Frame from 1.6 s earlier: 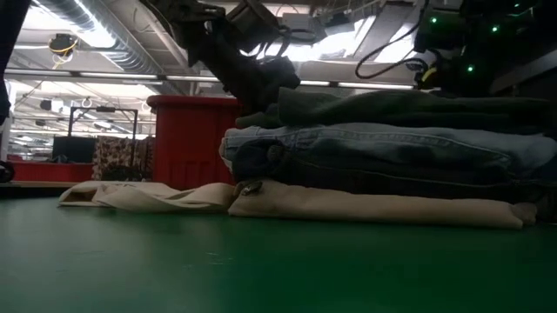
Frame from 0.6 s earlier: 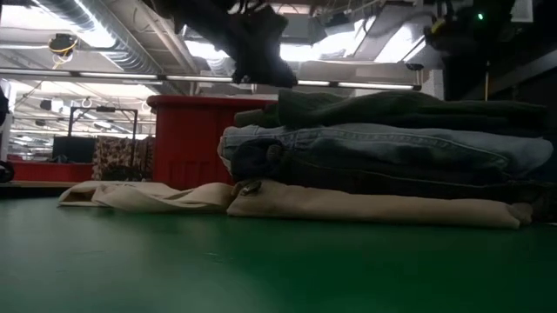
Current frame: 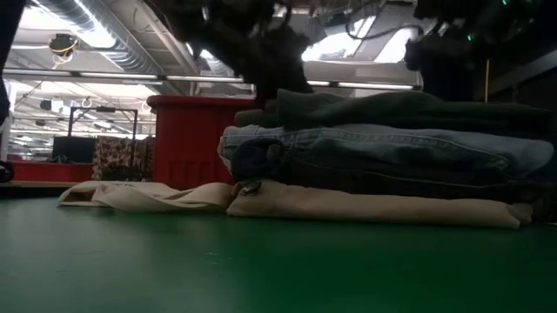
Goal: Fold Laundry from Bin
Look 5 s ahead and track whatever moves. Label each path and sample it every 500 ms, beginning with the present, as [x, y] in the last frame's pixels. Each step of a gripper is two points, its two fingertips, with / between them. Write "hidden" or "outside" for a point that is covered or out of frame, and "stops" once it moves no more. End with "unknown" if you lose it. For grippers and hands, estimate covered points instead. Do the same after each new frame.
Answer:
stack of folded pants: [391, 158] [390, 159] [390, 159] [390, 159] [390, 159] [390, 159] [390, 159] [400, 158] [398, 146] [392, 131] [331, 126]
cream fabric strap: [148, 197] [146, 197] [144, 197] [144, 197] [144, 197] [144, 197] [144, 197] [138, 196] [130, 195] [121, 193] [120, 193]
left gripper: [272, 117]/[313, 110] [270, 118]/[308, 111] [265, 110]/[305, 100] [250, 63]/[305, 43] [238, 80]/[305, 63] [226, 98]/[306, 82] [261, 185]/[290, 173] [247, 216]/[259, 211] [215, 206]/[228, 201] [183, 189]/[197, 185] outside
right gripper: [435, 118]/[466, 118] [437, 120]/[466, 120] [432, 111]/[456, 113] [402, 56]/[406, 71] [395, 80]/[404, 90] [387, 104]/[402, 109] [399, 150]/[415, 151] [404, 175]/[419, 175] outside outside outside

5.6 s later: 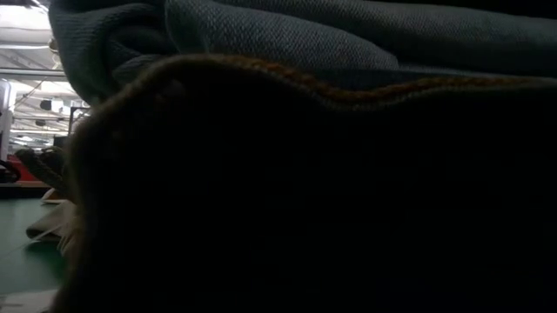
stack of folded pants: [332, 126] [332, 126] [331, 126] [313, 129] [284, 137] [278, 141] stops

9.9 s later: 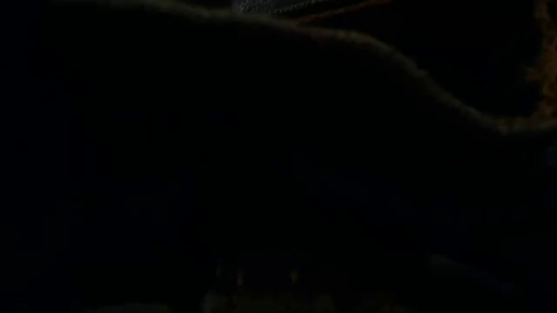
stack of folded pants: [281, 136] [271, 136] [260, 137] [269, 139] [272, 139] [259, 136] [245, 131] [249, 133] [257, 137] [264, 139] [257, 137]

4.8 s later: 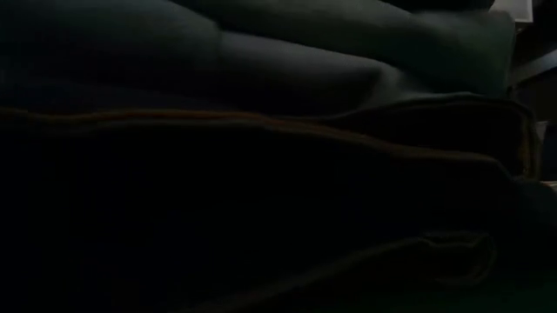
stack of folded pants: [261, 139] [251, 135] [251, 128] [251, 119] [251, 107] [248, 43] [239, 57] [257, 100] [252, 91] [257, 66] [262, 41]

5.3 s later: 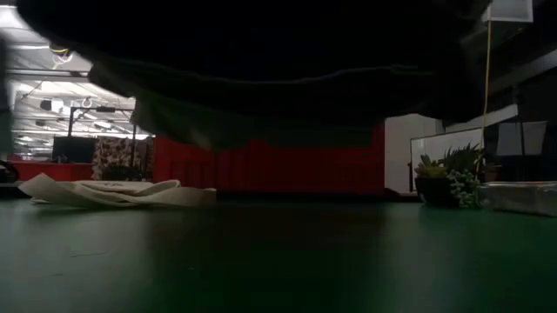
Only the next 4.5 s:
stack of folded pants: [265, 26] [276, 22] [282, 15] [284, 13] [285, 13] [283, 15] [281, 21] [279, 28] [280, 45] [280, 57]
left gripper: outside outside [222, 78]/[222, 13] [226, 75]/[226, 13] [232, 70]/[232, 13] [235, 71]/[235, 15] [236, 74]/[236, 20] [237, 77]/[237, 24] [238, 87]/[238, 35] [239, 95]/[239, 44]
right gripper: outside outside outside outside [339, 61]/[335, 10] [336, 63]/[331, 12] [331, 68]/[327, 17] [327, 73]/[323, 22] [323, 83]/[320, 32] [322, 91]/[319, 41]

